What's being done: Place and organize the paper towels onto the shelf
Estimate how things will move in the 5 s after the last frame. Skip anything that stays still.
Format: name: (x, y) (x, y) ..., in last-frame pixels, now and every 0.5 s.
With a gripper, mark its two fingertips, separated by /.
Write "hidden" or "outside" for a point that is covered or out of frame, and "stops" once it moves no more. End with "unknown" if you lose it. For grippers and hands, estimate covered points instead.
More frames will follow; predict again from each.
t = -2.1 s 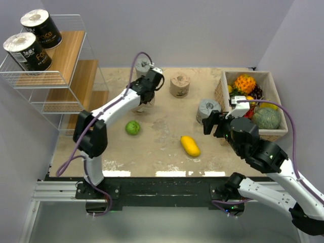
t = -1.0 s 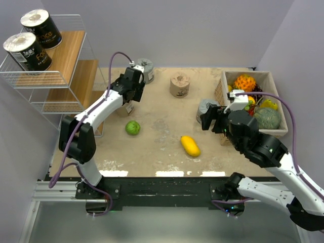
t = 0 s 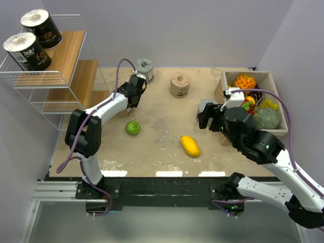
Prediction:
brown paper-wrapped roll: (123, 104) (122, 98) (122, 92) (111, 64) (101, 62) (90, 61) (83, 67) (78, 68) (76, 68) (72, 68) (69, 68)
robot's left gripper: (124, 99)/(131, 102) (123, 100)/(129, 102) (121, 95)/(127, 97) (117, 67)/(124, 69) (104, 56)/(111, 59) (97, 59)/(103, 62) (87, 59)/(97, 64) (87, 57)/(98, 61) (86, 64)/(93, 67) (79, 68)/(85, 70) (81, 64)/(89, 67)
robot's right gripper: (199, 114)/(216, 114) (198, 114)/(215, 113) (198, 114)/(215, 113) (198, 111)/(216, 110) (199, 110)/(216, 110) (201, 110)/(219, 110) (202, 112)/(220, 111) (201, 111)/(219, 111) (199, 110)/(217, 109) (198, 108)/(216, 107) (195, 109)/(213, 108)

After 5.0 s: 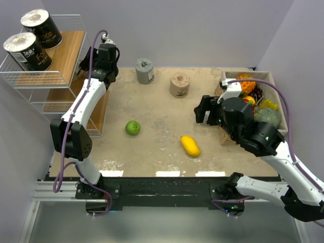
brown paper-wrapped roll: (180, 85) (180, 85) (180, 85) (180, 85) (180, 85) (175, 93) (166, 106) (157, 119) stops
robot's left gripper: (81, 64)/(89, 67) (111, 66)/(128, 72) (121, 96)/(139, 103) (127, 95)/(144, 103) (128, 95)/(144, 104) (128, 95)/(145, 104) (128, 95)/(145, 104) (132, 97)/(148, 106) (155, 104)/(169, 114) (156, 115)/(167, 124) (158, 117)/(168, 125)
robot's right gripper: (195, 109)/(213, 108) (180, 98)/(197, 98) (184, 72)/(200, 75) (183, 78)/(197, 81) (182, 80)/(193, 82) (183, 85)/(189, 86) (162, 111)/(169, 111) (162, 105)/(175, 105) (198, 98)/(214, 99) (210, 101)/(227, 102) (211, 101)/(229, 103)

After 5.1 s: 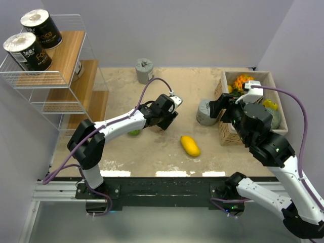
brown paper-wrapped roll: (157, 119) (153, 119) (129, 97) (105, 79) (93, 82) (85, 84) (82, 85) (80, 85) (79, 85) (68, 88) (61, 89)
robot's left gripper: (159, 118)/(167, 124) (156, 116)/(161, 121) (147, 91)/(153, 95) (108, 77)/(116, 79) (95, 81)/(103, 83) (87, 80)/(98, 83) (83, 78)/(96, 81) (85, 73)/(98, 76) (102, 81)/(108, 83) (84, 87)/(90, 88) (79, 88)/(86, 89)
robot's right gripper: (211, 101)/(229, 103) (211, 101)/(229, 102) (209, 102)/(227, 103) (208, 102)/(225, 103) (205, 102)/(223, 102) (207, 102)/(224, 102) (207, 102)/(225, 102) (207, 102)/(225, 102) (207, 102)/(225, 102) (204, 100)/(222, 100) (198, 99)/(216, 98)

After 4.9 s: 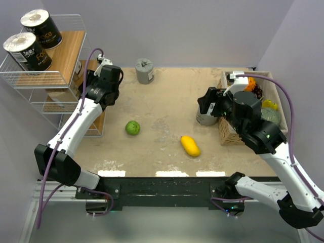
gray paper-wrapped roll: (208, 112) (208, 112) (208, 112) (208, 112) (208, 112) (208, 112) (206, 112) (181, 110) (157, 109) stops
robot's left gripper: (79, 88)/(86, 89) (78, 89)/(86, 90) (83, 86)/(93, 88) (120, 92)/(137, 100) (134, 103)/(149, 112) (134, 102)/(149, 112) (133, 101)/(148, 111) (124, 99)/(142, 107) (115, 96)/(134, 102) (121, 87)/(140, 94) (151, 94)/(166, 104)
robot's right gripper: (199, 99)/(217, 98) (196, 100)/(213, 99) (193, 100)/(211, 100) (191, 97)/(208, 97) (199, 100)/(212, 101) (198, 106)/(209, 106) (198, 109)/(205, 108) (169, 105)/(175, 103) (146, 109)/(155, 104) (162, 93)/(177, 88) (196, 108)/(213, 105)

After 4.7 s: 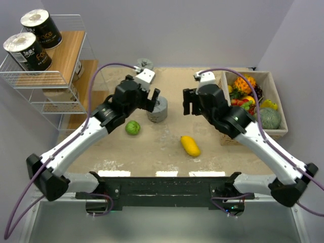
gray paper-wrapped roll: (157, 109) (157, 109) (157, 109) (157, 109) (144, 105) (120, 98) (105, 95) (102, 96) (101, 97) stops
robot's left gripper: (138, 90)/(155, 98) (155, 99)/(168, 108) (158, 104)/(167, 112) (159, 106)/(166, 112) (150, 102)/(155, 106) (119, 93)/(125, 96) (107, 92)/(113, 96) (102, 91)/(109, 95) (103, 88)/(112, 94) (112, 90)/(119, 95) (108, 97)/(112, 100)
robot's right gripper: (184, 103)/(201, 100) (203, 108)/(220, 106) (202, 109)/(219, 107) (202, 109)/(219, 107) (201, 108)/(219, 106) (201, 105)/(219, 103) (203, 104)/(221, 102) (207, 106)/(225, 104) stops

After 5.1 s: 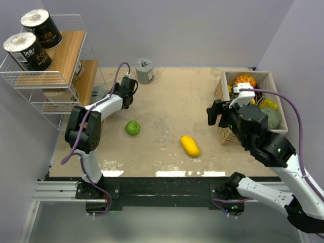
gray paper-wrapped roll: (98, 97) (92, 97) (89, 98) stops
robot's left gripper: (105, 98)/(109, 100) (100, 94)/(104, 97) (98, 93)/(103, 96) (106, 91)/(112, 94) (127, 67)/(140, 71) (139, 61)/(150, 66) (142, 62)/(153, 66) (144, 67)/(153, 71) (144, 66)/(153, 70) (143, 66)/(152, 71) (147, 68)/(152, 71)
robot's right gripper: (208, 108)/(226, 106) (205, 107)/(223, 105) (202, 107)/(220, 105) (201, 107)/(218, 105) (196, 107)/(213, 105) (193, 107)/(209, 104) (190, 106)/(207, 103) stops

